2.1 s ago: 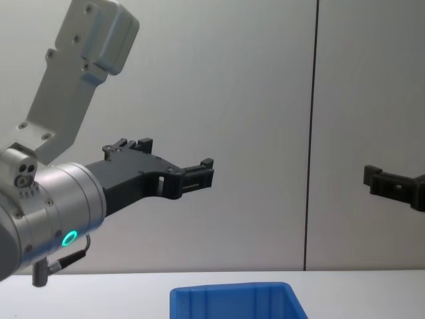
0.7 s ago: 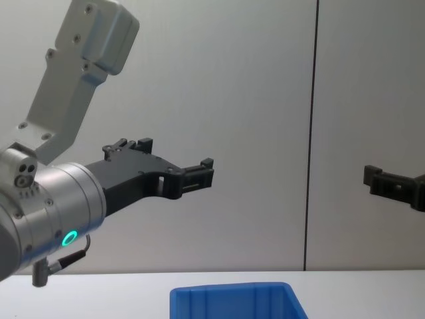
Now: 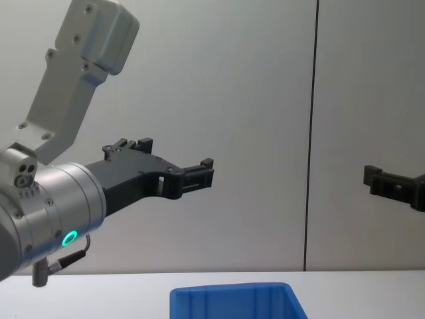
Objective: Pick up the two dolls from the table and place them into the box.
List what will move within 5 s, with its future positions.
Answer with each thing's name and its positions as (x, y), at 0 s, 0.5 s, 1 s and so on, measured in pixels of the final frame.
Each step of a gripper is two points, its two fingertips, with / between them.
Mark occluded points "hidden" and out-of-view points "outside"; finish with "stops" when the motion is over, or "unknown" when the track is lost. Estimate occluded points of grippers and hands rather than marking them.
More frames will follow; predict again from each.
robot's left gripper: (148, 143)/(204, 163) (140, 152)/(197, 171) (117, 193)/(174, 208) (103, 235)/(159, 249) (98, 281)/(152, 294) outside outside outside outside outside (78, 286)/(102, 296)

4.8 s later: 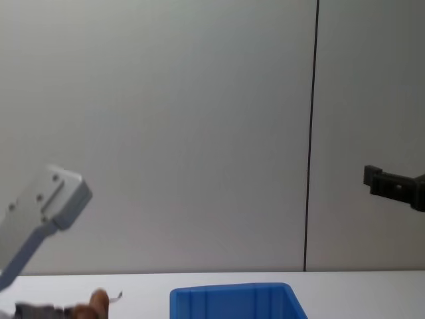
brown toy lion: (93, 314) (114, 252) (160, 217) (214, 301) hidden hidden hidden hidden hidden hidden hidden
robot's left gripper: (74, 314)/outside (96, 248)/(120, 259) (144, 213)/(167, 225) (191, 201)/(222, 217) (213, 199)/(260, 225) (185, 195)/(231, 220) (132, 191)/(181, 216) (86, 185)/(137, 211) (69, 183)/(122, 209) (64, 182)/(117, 208) (62, 181)/(116, 208)
robot's right gripper: (365, 178)/(423, 166) (365, 178)/(423, 166) (365, 178)/(423, 167) (365, 178)/(423, 167) (365, 178)/(423, 166) (365, 178)/(423, 167) (365, 178)/(423, 166) (379, 194)/outside (395, 241)/outside (393, 294)/outside outside

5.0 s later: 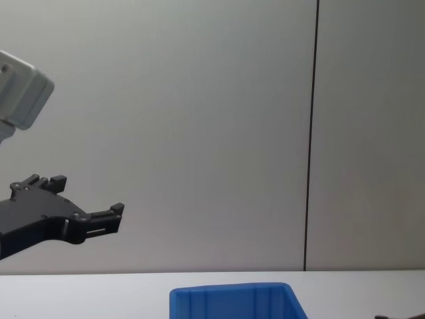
pink toy pig: hidden hidden hidden hidden (371, 299) (337, 258) hidden hidden hidden hidden hidden
robot's right gripper: outside outside outside outside (363, 297)/(380, 294) (329, 249)/(345, 245) (273, 233)/(295, 225) (220, 233)/(261, 216) (259, 240)/(301, 223) (322, 269)/(364, 248) (382, 309)/(424, 284)

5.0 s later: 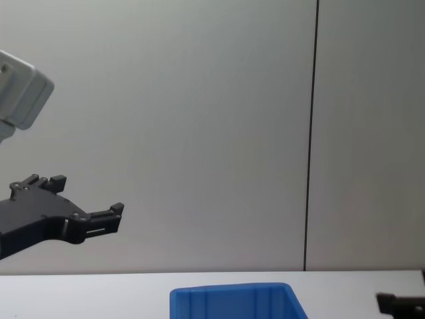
blue toy: hidden hidden hidden hidden hidden hidden hidden (367, 318) (341, 281) (276, 242) hidden
robot's right gripper: (382, 309)/(424, 284) outside outside outside outside outside outside outside (332, 286)/(345, 276) (261, 249)/(277, 237) (224, 248)/(260, 226)

